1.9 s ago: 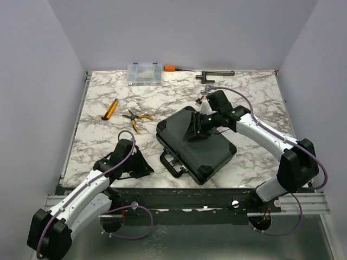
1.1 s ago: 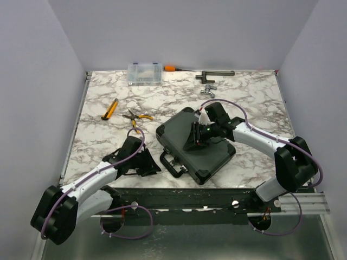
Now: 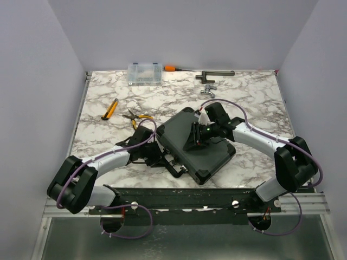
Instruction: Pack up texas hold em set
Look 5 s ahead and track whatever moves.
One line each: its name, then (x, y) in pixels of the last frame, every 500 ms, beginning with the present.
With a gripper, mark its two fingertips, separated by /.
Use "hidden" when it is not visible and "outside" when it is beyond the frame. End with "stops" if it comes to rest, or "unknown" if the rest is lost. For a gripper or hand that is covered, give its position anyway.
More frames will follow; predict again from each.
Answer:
robot's left gripper: (166, 164)/(168, 163) (170, 160)/(172, 159) (173, 160)/(175, 159) (173, 161)/(175, 160) (172, 158)/(172, 158) (171, 159)/(171, 159) (172, 163)/(172, 163) (174, 161)/(174, 161) (174, 164)/(174, 164) (179, 167)/(179, 167) (161, 160)/(162, 158)
robot's right gripper: (184, 149)/(187, 150) (183, 149)/(186, 150) (182, 149)/(185, 150) (182, 149)/(185, 150) (182, 149)/(185, 150) (182, 149)/(185, 150) (182, 149)/(185, 150) (182, 149)/(184, 150) (182, 150)/(184, 150) (183, 148)/(185, 149) (186, 141)/(194, 142)

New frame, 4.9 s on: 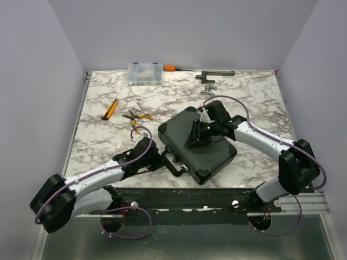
robot's left gripper: (167, 162)/(167, 162) (141, 153)/(147, 150) (147, 163)/(152, 162) (163, 167)/(165, 166) (168, 163)/(170, 163) (160, 165)/(162, 164) (166, 165)/(168, 164) (171, 160)/(173, 159) (175, 159)/(176, 158) (177, 156)/(178, 156) (173, 159)/(173, 159)
robot's right gripper: (186, 145)/(190, 146) (188, 126)/(201, 127) (190, 141)/(194, 141) (185, 144)/(187, 144) (183, 142)/(185, 142) (181, 140)/(183, 141) (180, 140)/(182, 140) stops

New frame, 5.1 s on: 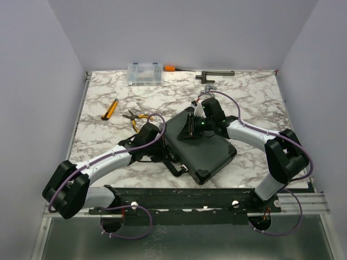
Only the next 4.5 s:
robot's left gripper: (172, 159)/(172, 159) (173, 162)/(173, 162) (173, 161)/(173, 161) (176, 159)/(176, 159) (180, 159)/(180, 159) (179, 158)/(179, 158) (165, 153)/(165, 153) (142, 141)/(145, 140) (121, 148)/(135, 146) (108, 151)/(126, 148)
robot's right gripper: (179, 140)/(180, 140) (179, 140)/(180, 140) (179, 140)/(180, 140) (179, 139)/(181, 139) (180, 138)/(181, 138) (180, 138)/(181, 138) (182, 137)/(184, 137) (186, 121)/(196, 121) (190, 115)/(205, 115) (197, 121)/(211, 124)

